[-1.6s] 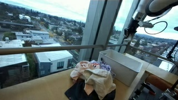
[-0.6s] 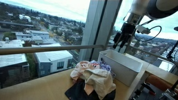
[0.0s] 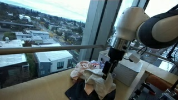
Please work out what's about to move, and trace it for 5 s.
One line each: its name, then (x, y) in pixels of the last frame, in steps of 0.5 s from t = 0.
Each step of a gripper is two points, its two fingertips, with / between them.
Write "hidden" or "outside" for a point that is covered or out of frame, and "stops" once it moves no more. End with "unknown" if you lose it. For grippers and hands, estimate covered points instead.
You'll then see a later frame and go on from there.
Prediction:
black garment: (89, 92) (89, 92) (89, 93) (93, 91) (107, 79) (120, 59) (129, 36) (129, 34) (123, 46) (118, 56) hidden
cream cloth: (100, 82) (100, 85) (101, 87) (102, 79) (109, 61) (120, 38) (131, 16) (132, 14) (127, 25) (123, 39) (119, 61)
peach and beige garment: (84, 74) (85, 75) (85, 75) (85, 74) (94, 71) (95, 71) (89, 74) (86, 75) (85, 76) stops
purple patterned garment: (102, 66) (101, 66) (100, 66) (99, 65) (95, 65) (95, 65) (99, 66) stops
pink cloth: hidden hidden hidden (83, 84) (96, 87) (106, 88) (109, 87) stops
gripper: (110, 73)/(104, 78) (108, 77)/(103, 85) (108, 92)/outside (109, 86)/(108, 89) (115, 62)/(115, 62) (124, 43)/(124, 43) (135, 19)/(135, 19) (139, 13)/(139, 13) (132, 27)/(132, 27) (131, 33)/(128, 33) (129, 32)/(124, 32)

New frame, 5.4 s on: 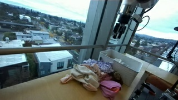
peach and beige garment: (84, 76) (84, 76) (84, 76) (84, 76) (84, 76) (84, 78) (82, 80) (81, 82) (80, 84) stops
purple patterned garment: (99, 66) (99, 66) (99, 66) (99, 66) (100, 67) (102, 66) (106, 53) (110, 40) (117, 30) (128, 27) (124, 39)
brown plush toy: (115, 77) (115, 77) (115, 77) (115, 77) (117, 79) (119, 78) (120, 62) (121, 47) (127, 34) (136, 29) (132, 40)
pink cloth: (110, 87) (110, 87) (110, 87) (110, 87) (111, 89) (113, 92) (111, 93) (110, 95) stops
gripper: (119, 39)/(114, 39) (106, 56)/(103, 61) (102, 63)/(100, 69) (101, 62)/(100, 69) (104, 68)/(103, 75) (105, 77)/(105, 81) (105, 73)/(104, 76) (112, 43)/(111, 44) (127, 21)/(126, 21) (136, 23)/(134, 23) (130, 34)/(129, 35)

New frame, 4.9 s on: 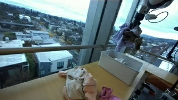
purple patterned garment: (125, 37) (122, 44) (122, 48) (121, 52) (120, 57) (120, 60) (120, 60) (120, 60) hidden hidden hidden
brown plush toy: (133, 39) (130, 45) (130, 50) (129, 56) hidden hidden hidden hidden hidden hidden hidden
pink cloth: (109, 96) (109, 96) (109, 96) (109, 96) (109, 96) (109, 96) (109, 96) (109, 96) (108, 95) (107, 94) (106, 91)
gripper: (132, 32)/(130, 32) (128, 39)/(127, 39) (128, 43)/(127, 44) (128, 47)/(127, 47) (129, 41)/(125, 42) (123, 43)/(119, 45) (122, 65)/(119, 72) (124, 86)/(123, 98) (118, 91)/outside outside outside

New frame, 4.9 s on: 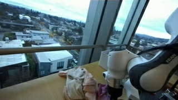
pink cloth: (106, 94) (110, 71) (115, 49) (122, 45) (119, 56) stops
gripper: outside (111, 78)/(111, 79) (117, 49)/(116, 49) (127, 41)/(125, 41) (127, 41)/(123, 41) (117, 41)/(111, 41) (105, 55)/(98, 58) (97, 67)/(88, 70) (90, 71)/(81, 74) (86, 79)/(77, 82) (82, 83)/(77, 86)

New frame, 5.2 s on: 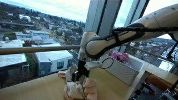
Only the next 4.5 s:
peach and beige garment: (79, 85) (87, 74) (98, 54) (114, 37) (128, 37) (127, 49) (123, 57) (121, 60) stops
pink cloth: (119, 56) (119, 56) (119, 56) (119, 56) (119, 56) (119, 56) (116, 57) stops
gripper: (82, 83)/(78, 85) (87, 70)/(85, 71) (100, 48)/(98, 48) (116, 32)/(115, 31) (132, 31)/(130, 31) (129, 43)/(127, 43) (123, 55)/(121, 56) (122, 65)/(120, 65) (124, 59)/(119, 60) (128, 45)/(122, 45)

